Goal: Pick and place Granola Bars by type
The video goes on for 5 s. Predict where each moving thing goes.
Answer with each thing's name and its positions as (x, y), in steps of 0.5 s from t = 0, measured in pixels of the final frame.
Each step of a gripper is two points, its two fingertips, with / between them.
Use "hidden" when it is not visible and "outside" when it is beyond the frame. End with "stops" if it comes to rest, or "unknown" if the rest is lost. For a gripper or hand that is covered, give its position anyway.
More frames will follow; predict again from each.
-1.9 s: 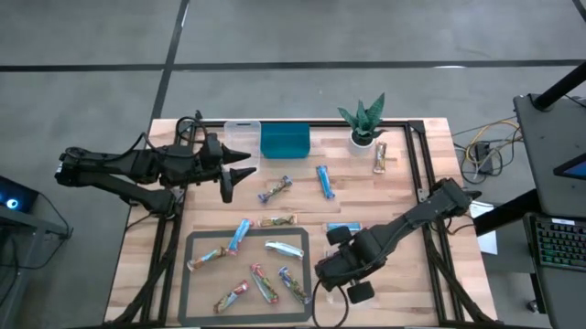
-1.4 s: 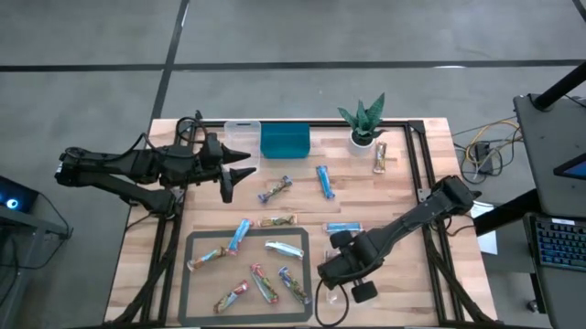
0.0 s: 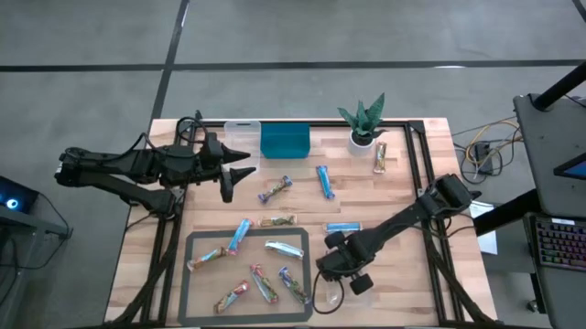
robot's left gripper: (250, 155)/(255, 167) (250, 155)/(255, 166) (248, 154)/(252, 166) (240, 163)/(245, 174) (234, 176)/(241, 183) (235, 196)/(244, 201) (230, 210)/(241, 215) (232, 226)/(242, 230) (233, 233)/(243, 238) (232, 237)/(242, 242) (230, 239)/(237, 242)
robot's right gripper: (343, 269)/(343, 269) (346, 272)/(342, 265) (342, 270)/(337, 259) (313, 250)/(312, 238) (305, 228)/(305, 215) (309, 224)/(309, 209) (309, 223)/(308, 208) stops

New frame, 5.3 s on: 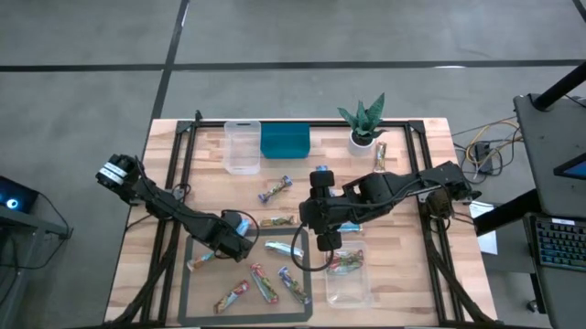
blue and pink granola bar: (239, 237) (238, 236) (248, 224) (259, 213) (270, 199) (281, 185) (287, 173) (302, 178) (306, 178) (305, 175) (317, 194)
robot's left gripper: (230, 239)/(237, 242) (233, 240)/(234, 241) (240, 233)/(240, 233) (253, 221)/(253, 221) (268, 202)/(268, 202) (280, 190)/(280, 190) (288, 180)/(288, 180) (302, 184)/(302, 184) (304, 183)/(304, 184) (304, 183)/(304, 183) (302, 178)/(302, 182)
robot's right gripper: (307, 219)/(306, 204) (307, 219)/(306, 204) (307, 218)/(307, 203) (313, 209)/(315, 193) (315, 205)/(317, 179) (306, 189)/(311, 159) (301, 185)/(307, 156) (300, 186)/(307, 157) (301, 184)/(307, 160) (303, 177)/(305, 167) (304, 173)/(304, 171)

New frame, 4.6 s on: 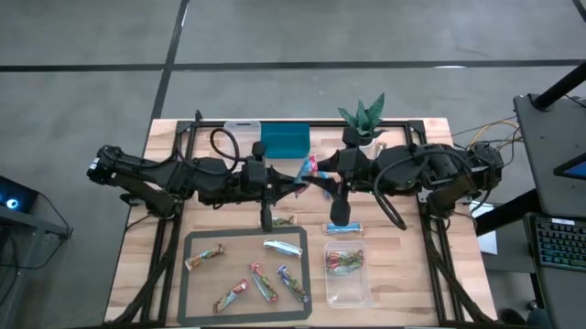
blue and pink granola bar: (305, 175) (320, 198) (336, 222) (348, 241) hidden hidden hidden hidden hidden hidden hidden
robot's left gripper: (304, 182)/(304, 182) (299, 178)/(300, 185) (265, 158)/(267, 168) (256, 152)/(259, 161) (254, 156)/(257, 165) (254, 161)/(257, 170) (254, 162)/(257, 171) (255, 168)/(257, 177) (255, 168)/(257, 177) (255, 168)/(257, 177) (258, 190)/(257, 200)
robot's right gripper: (303, 175)/(305, 169) (306, 172)/(306, 170) (332, 203)/(332, 202) (344, 245)/(343, 243) (338, 275)/(337, 273) (334, 281)/(333, 280) (339, 278)/(339, 277) (342, 283)/(340, 277) (340, 282)/(336, 268) (321, 260)/(322, 243) (319, 244)/(321, 226)

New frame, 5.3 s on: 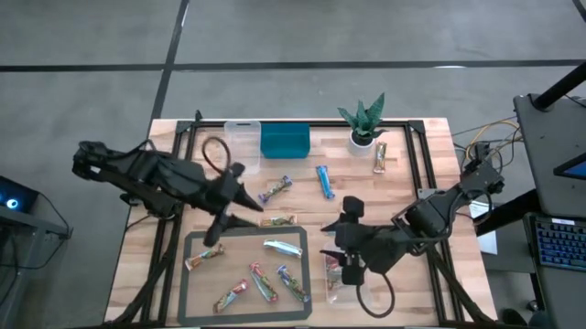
green and pink granola bar: (264, 283) (264, 283) (264, 283) (264, 283) (264, 283) (264, 283) (264, 283) (263, 283) (269, 273) (276, 263) (291, 237)
robot's left gripper: (263, 212)/(259, 226) (253, 243)/(245, 258) (246, 263)/(237, 275) (254, 267)/(246, 278) (261, 268)/(253, 279) (261, 269)/(253, 280) (262, 268)/(255, 278) (260, 272)/(256, 277) (258, 274)/(258, 274) (270, 265)/(270, 265) (284, 229)/(284, 229)
robot's right gripper: (321, 250)/(322, 232) (324, 255)/(323, 236) (324, 255)/(323, 236) (324, 255)/(323, 236) (324, 255)/(323, 236) (324, 255)/(323, 236) (324, 255)/(323, 236) (324, 255)/(323, 236) (324, 255)/(323, 236) (329, 240)/(328, 221) (323, 223)/(324, 204)

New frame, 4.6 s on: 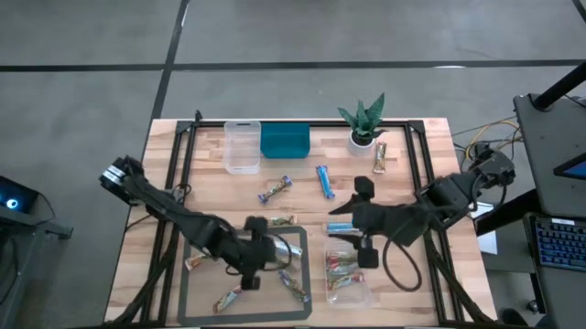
green and pink granola bar: (277, 261) (294, 231) (307, 213) (311, 202) (311, 191) (311, 196) (311, 200) hidden hidden hidden hidden
robot's left gripper: (275, 256)/(275, 256) (288, 226)/(288, 226) (304, 215)/(304, 215) (309, 198)/(309, 198) (308, 197)/(308, 197) (306, 203)/(306, 203) (307, 204)/(307, 204) (301, 199)/(301, 208) (287, 202)/(285, 214) (284, 202)/(283, 214) (282, 200)/(282, 211)
robot's right gripper: (329, 235)/(329, 216) (322, 221)/(324, 202) (317, 214)/(323, 183) (305, 208)/(314, 177) (306, 204)/(312, 180) (307, 199)/(311, 185) (309, 193)/(309, 190) (318, 203)/(318, 201) (326, 231)/(326, 229) (333, 260)/(333, 258) (339, 284)/(339, 283)

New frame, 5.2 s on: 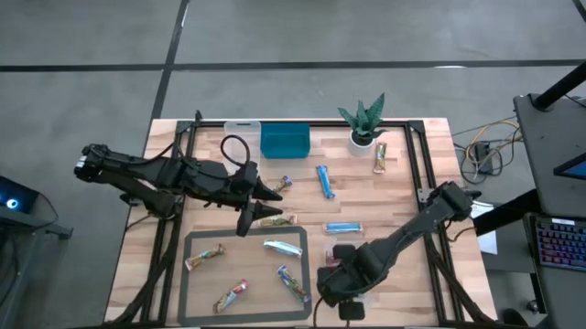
robot's left gripper: (282, 199)/(282, 210) (281, 199)/(281, 210) (280, 204)/(279, 216) (278, 209)/(277, 220) (277, 209)/(276, 220) (268, 213)/(269, 223) (265, 223)/(264, 234) (257, 239)/(259, 250) (255, 265)/(258, 276) (240, 279)/(245, 289) (234, 282)/(240, 295)
robot's right gripper: (340, 289)/(340, 288) (337, 291)/(337, 290) (339, 294)/(338, 290) (340, 298)/(338, 286) (338, 305)/(334, 285) (327, 285)/(326, 263) (300, 263)/(302, 241) (297, 269)/(297, 245) (287, 273)/(288, 249) stops

